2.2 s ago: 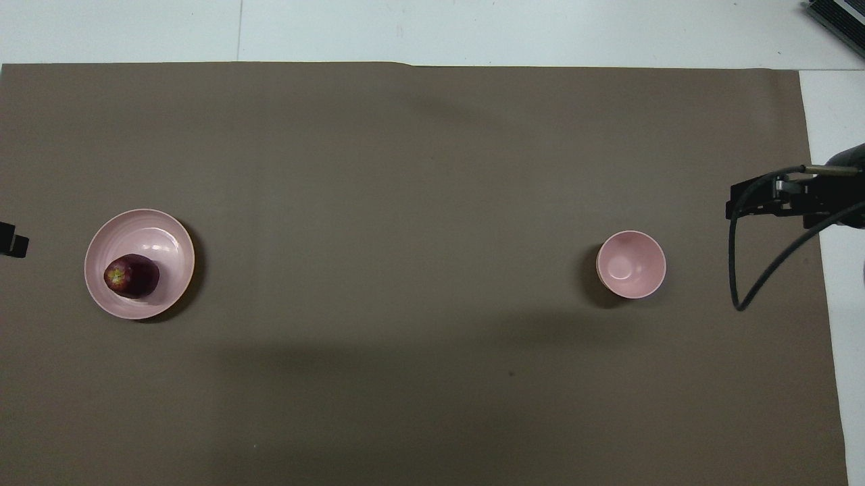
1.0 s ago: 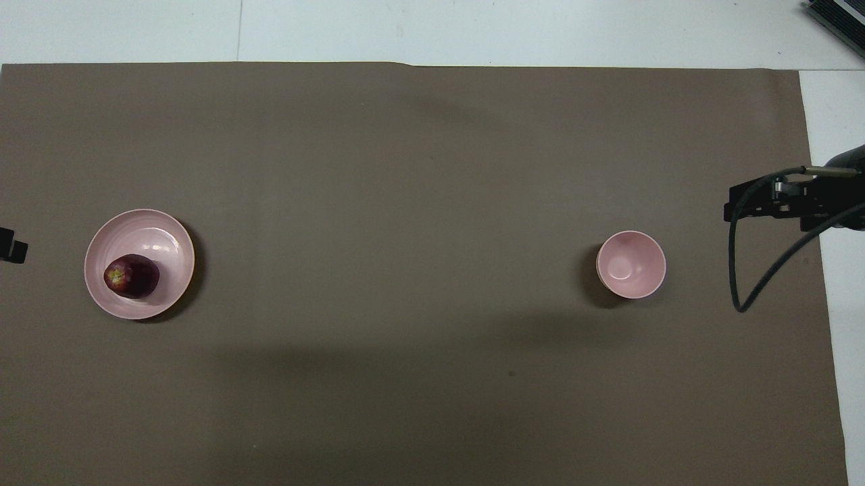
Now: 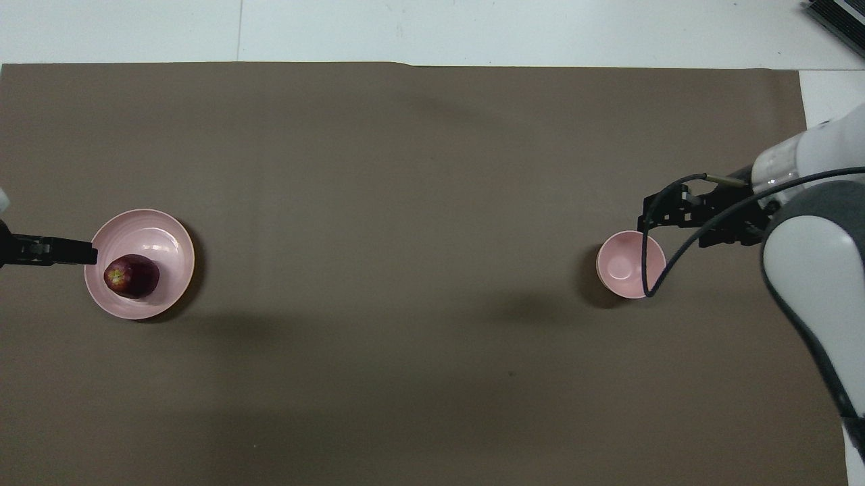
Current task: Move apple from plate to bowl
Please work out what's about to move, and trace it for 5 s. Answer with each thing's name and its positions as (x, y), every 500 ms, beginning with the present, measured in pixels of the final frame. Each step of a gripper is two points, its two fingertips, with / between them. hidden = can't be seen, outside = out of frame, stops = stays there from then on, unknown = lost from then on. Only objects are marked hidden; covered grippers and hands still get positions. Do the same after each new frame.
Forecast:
dark red apple: (131, 275) (131, 275) (131, 275) (129, 273) (137, 259) (214, 238) (251, 237) (331, 238) (347, 239) (362, 233) (386, 223)
robot's left gripper: (81, 256)/(14, 255) (90, 270)/(30, 270) (133, 269)/(80, 269) (136, 265)/(97, 265) (128, 247)/(94, 248) (218, 222)/(194, 230) (292, 220)/(269, 232) (343, 221)/(319, 233) (345, 219)/(321, 232) (349, 216)/(309, 236) (308, 245)/(260, 254)
robot's right gripper: (693, 240)/(637, 225) (619, 257)/(568, 236) (548, 266)/(506, 235) (488, 272)/(455, 234) (441, 275)/(412, 231) (392, 271)/(373, 218) (368, 262)/(357, 206) (354, 262)/(344, 206) (349, 257)/(341, 216) (352, 254)/(343, 215) (394, 239)/(377, 202)

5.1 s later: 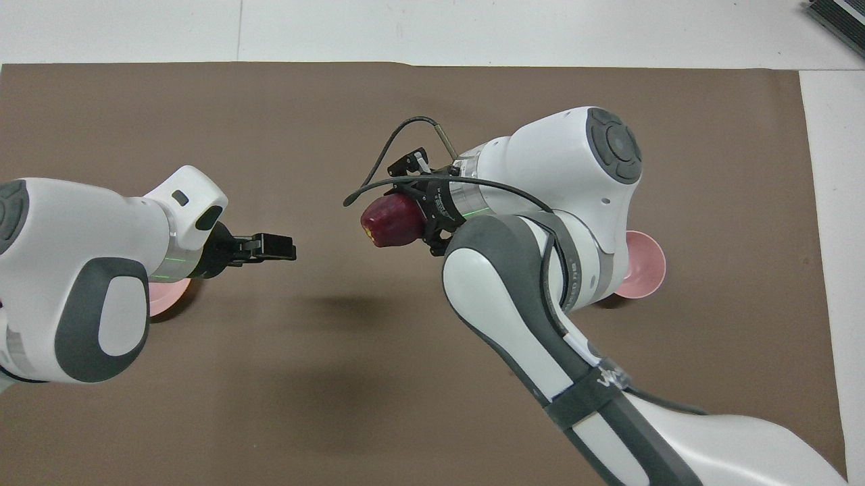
dark red apple: (392, 220) (432, 222) (493, 216) (566, 208) (631, 223) (651, 260) (644, 272) (631, 271) (624, 266) stops
robot's left gripper: (290, 251)/(240, 258) (202, 245)/(146, 236) (85, 209)/(14, 195) outside outside (0, 223)/outside (2, 223)/outside (4, 224)/outside (5, 225)/outside (6, 225)/outside (11, 229)/outside
robot's right gripper: (407, 232)/(388, 195) (444, 223)/(415, 195) (508, 203)/(471, 190) (579, 188)/(540, 186) (649, 199)/(609, 202) (661, 239)/(624, 241) (656, 253)/(622, 254) (642, 258)/(609, 259) (659, 241)/(610, 243) (716, 223)/(658, 223) (781, 221)/(712, 218)

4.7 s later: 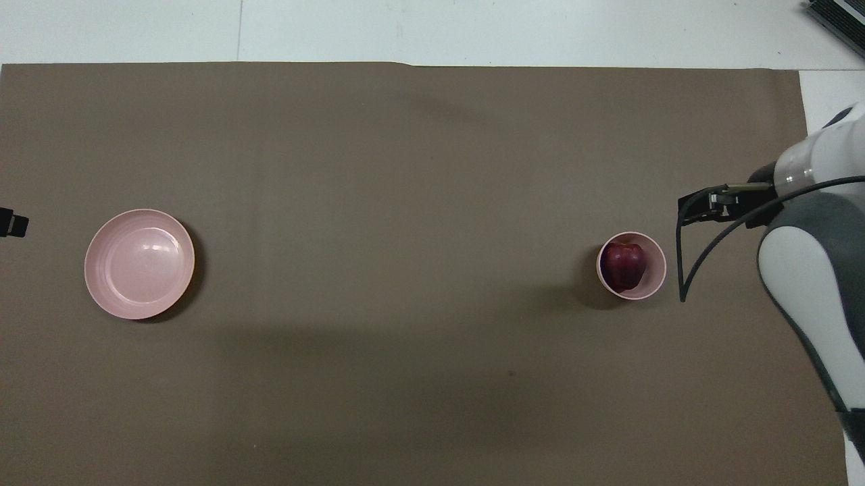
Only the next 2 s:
robot's right gripper: (740, 220)/(679, 218) (795, 226)/(724, 223) (805, 224)/(731, 222) stops

